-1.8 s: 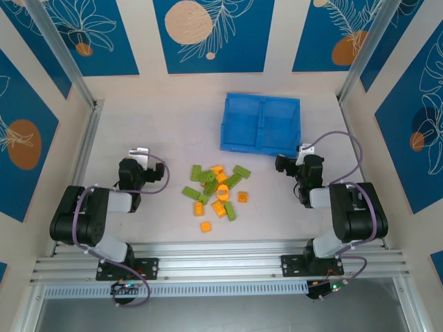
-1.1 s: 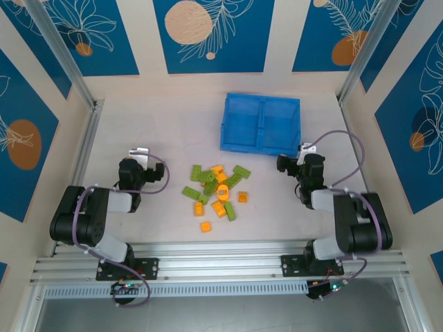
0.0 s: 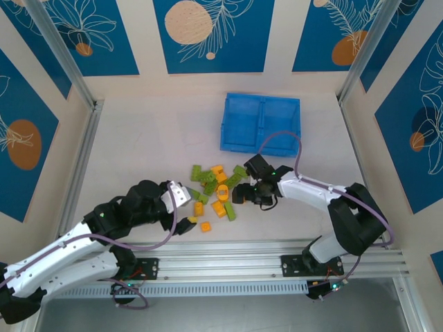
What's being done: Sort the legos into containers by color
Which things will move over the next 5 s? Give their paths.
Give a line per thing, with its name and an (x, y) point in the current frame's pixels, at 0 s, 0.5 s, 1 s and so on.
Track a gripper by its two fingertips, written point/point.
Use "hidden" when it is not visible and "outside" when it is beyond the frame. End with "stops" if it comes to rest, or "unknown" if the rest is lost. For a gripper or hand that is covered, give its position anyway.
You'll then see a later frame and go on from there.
small orange square brick: (243, 197) hidden hidden hidden hidden (272, 140) stops
robot's left gripper: (182, 191)/(196, 217) (174, 194)/(186, 220) (166, 192)/(179, 219) (165, 192)/(179, 219) (162, 190)/(177, 216) (166, 177)/(191, 182) (218, 205)/(236, 202) (229, 210)/(240, 208) (233, 211)/(238, 210) (237, 138)/(242, 138) (243, 124)/(248, 124)
robot's right gripper: (237, 199)/(257, 200) (244, 199)/(252, 199) (265, 163)/(273, 165) (271, 129)/(278, 132) (270, 123)/(281, 129) (255, 160)/(273, 164) (270, 195)/(292, 203) (273, 198)/(295, 206) (273, 196)/(294, 205) (280, 191)/(299, 201) (278, 191)/(296, 202)

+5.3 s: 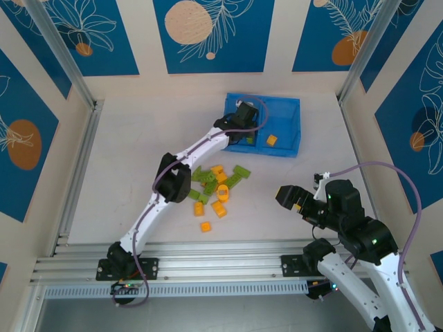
green rectangular brick: (233, 181) (233, 181) (233, 181) (233, 181) (233, 181) (248, 189) hidden hidden hidden hidden (243, 136)
robot's left gripper: (243, 126)/(252, 127) (244, 115)/(253, 118) (202, 169)/(214, 182) (167, 186)/(185, 211) (167, 188)/(184, 214) (166, 189)/(183, 215) (165, 190)/(180, 218) (162, 188)/(179, 214) (160, 186)/(178, 212) stops
robot's right gripper: (277, 192)/(295, 203) (272, 189)/(291, 200) (252, 180)/(273, 191) (232, 179)/(251, 190) (230, 177)/(243, 186) (244, 184)/(250, 188) (252, 141)/(259, 142) (244, 122)/(251, 123) (239, 125)/(251, 126) (248, 128)/(263, 130) (228, 185)/(243, 183)

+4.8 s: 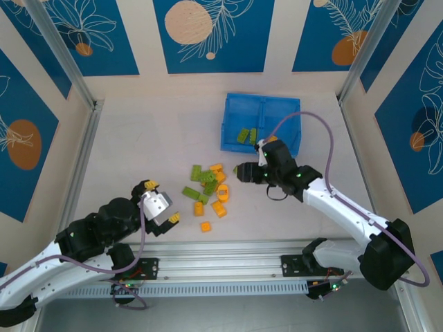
orange oval brick: (223, 193) hidden hidden hidden hidden hidden (272, 127) stops
robot's left gripper: (159, 186)/(177, 211) (159, 186)/(178, 211) (159, 186)/(177, 211) (159, 186)/(177, 211) (158, 186)/(176, 211) (158, 186)/(177, 211) (155, 183)/(176, 206) (166, 175)/(193, 184) (170, 185)/(188, 183) (177, 196)/(196, 191) (178, 197)/(183, 196)
robot's right gripper: (240, 170)/(254, 170) (212, 196)/(229, 193) (215, 195)/(225, 194) (241, 159)/(251, 160) (277, 120)/(286, 123) (271, 125)/(282, 131) (277, 111)/(289, 118) (252, 174)/(268, 177) (250, 191)/(268, 195) stops

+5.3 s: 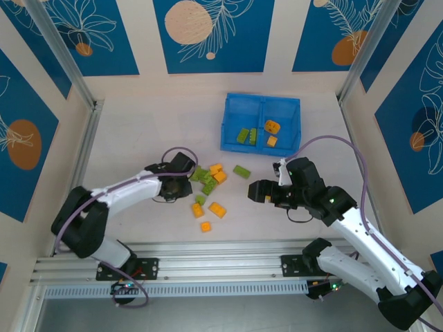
long orange brick: (217, 210) (217, 210) (217, 210) (217, 210) (217, 210) (217, 210) (217, 210) hidden (269, 136) (280, 133) (283, 138)
robot's left gripper: (181, 192)/(183, 192) (226, 131)/(229, 131) (241, 121)/(246, 122) (237, 117)/(247, 119) (209, 171)/(220, 180) (177, 201)/(188, 210) (167, 200)/(187, 214) (180, 199)/(197, 219) (186, 194)/(203, 215) (176, 197)/(196, 213) (172, 197)/(196, 206)
robot's right gripper: (249, 192)/(266, 196) (250, 188)/(266, 191) (257, 191)/(274, 195) (259, 191)/(277, 194) (237, 201)/(255, 199) (214, 213)/(232, 203) (215, 212)/(224, 205) (222, 189)/(229, 186) (278, 129)/(284, 131) (275, 122)/(285, 126) (274, 112)/(288, 119)

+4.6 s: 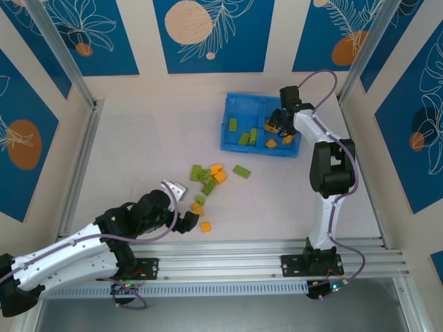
small green square brick: (200, 200) (200, 200) hidden hidden hidden hidden hidden hidden (234, 134) stops
robot's left gripper: (174, 198)/(196, 213) (172, 195)/(197, 202) (186, 189)/(209, 195) (192, 196)/(207, 202) (199, 196)/(206, 199) (226, 146)/(233, 149) (235, 121)/(242, 123) (236, 115)/(250, 120) (213, 134)/(228, 146) (155, 183)/(176, 190) (146, 194)/(170, 199)
robot's right gripper: (274, 123)/(286, 128) (272, 112)/(286, 119) (252, 162)/(269, 166) (247, 190)/(264, 193) (246, 193)/(263, 197) (253, 186)/(271, 191) (262, 189)/(278, 194) (263, 191)/(280, 198) (249, 198)/(267, 201) (206, 220)/(226, 214) (193, 216)/(207, 212)

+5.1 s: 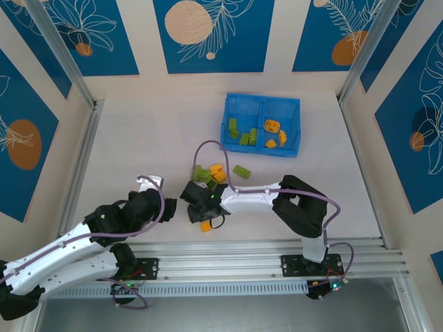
orange rectangular brick: hidden hidden (243, 162) hidden (271, 130) (272, 136) stops
green rectangular brick: (209, 187) (209, 187) (209, 187) (209, 187) (209, 187) (209, 187) (209, 187) hidden hidden hidden (239, 208)
green rectangular brick: (205, 176) (205, 176) (205, 176) (205, 176) (205, 176) (205, 176) (205, 176) hidden hidden hidden (221, 201)
robot's left gripper: (147, 195)/(170, 199) (153, 195)/(177, 203) (182, 194)/(202, 209) (195, 195)/(210, 214) (181, 193)/(201, 209) (164, 191)/(189, 197) (185, 185)/(208, 188) (195, 187)/(213, 192) (205, 189)/(217, 193) (209, 190)/(216, 193) (227, 155)/(235, 159)
robot's right gripper: (195, 215)/(206, 211) (205, 209)/(212, 207) (239, 168)/(246, 169) (283, 123)/(289, 127) (271, 126)/(278, 131) (273, 119)/(282, 126) (260, 155)/(273, 158) (259, 184)/(275, 188) stops

